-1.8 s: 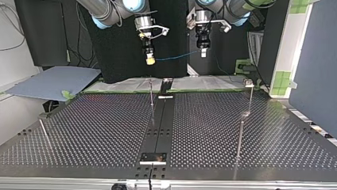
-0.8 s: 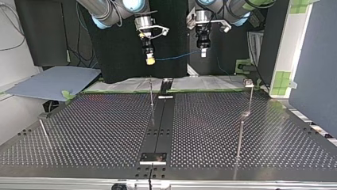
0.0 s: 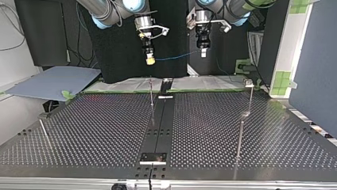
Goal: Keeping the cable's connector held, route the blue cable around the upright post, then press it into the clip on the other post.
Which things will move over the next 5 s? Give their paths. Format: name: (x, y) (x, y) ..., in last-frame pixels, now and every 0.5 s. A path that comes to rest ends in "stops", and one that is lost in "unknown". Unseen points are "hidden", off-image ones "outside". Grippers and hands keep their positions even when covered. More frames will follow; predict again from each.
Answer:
blue cable with connector: (196, 52) (196, 52) (196, 52) (196, 52) (196, 52) (196, 52) (196, 51) (197, 51) (198, 50) (200, 52) (203, 59)
robot's left gripper: (203, 55) (203, 55) (203, 55) (203, 55) (203, 55) (203, 55) (203, 55) (206, 55) (208, 53) (207, 55) (214, 60)
robot's right gripper: (151, 60) (151, 60) (151, 60) (151, 60) (151, 60) (151, 60) (151, 58) (151, 58) (151, 58) (152, 59) (156, 70)

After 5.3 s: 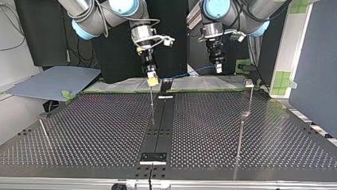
blue cable with connector: (204, 68) (216, 81) (225, 89) (232, 98) (241, 118) (250, 137) (249, 143) (245, 145) (241, 146) (238, 144) (234, 139)
robot's left gripper: (218, 69) (229, 86) (243, 94) (248, 103) (267, 125) (285, 147) (277, 146) (268, 146) (260, 148) (252, 142) (248, 139)
robot's right gripper: (154, 80) (151, 91) (158, 100) (160, 114) (160, 131) (163, 139) (159, 140) (157, 140) (163, 139) (171, 128) (174, 121)

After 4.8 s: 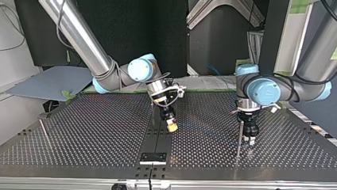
blue cable with connector: (236, 142) (231, 135) (225, 129) (220, 124) (217, 122) (213, 119) (211, 117) (210, 117) (208, 117) (205, 117) (203, 116)
robot's left gripper: (249, 141) (247, 137) stops
robot's right gripper: (173, 125) (175, 112) (175, 103) (173, 93) (172, 89) (170, 82) (165, 70) (160, 67) (156, 64) (151, 61) (146, 60)

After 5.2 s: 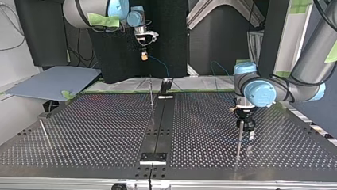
robot's left gripper: (246, 135) (246, 135) (247, 135) (247, 135) (246, 134) (245, 131) (244, 131) (243, 126) (242, 126) (241, 124) (241, 120)
robot's right gripper: (145, 56) (140, 53) (135, 60) (133, 63) (135, 61) (136, 66) stops

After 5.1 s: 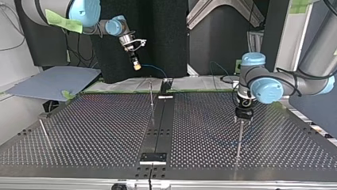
robot's left gripper: (243, 121) (244, 116) (245, 112) (250, 115) (250, 113) (251, 108) (246, 101) (251, 99) (251, 110) (250, 115) (248, 114)

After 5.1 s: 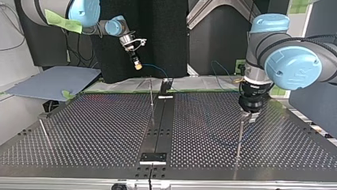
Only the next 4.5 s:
robot's left gripper: (248, 114) (248, 114) (249, 115) (250, 115) (250, 116) (230, 118) (202, 125) (193, 117) (201, 121) (207, 121)

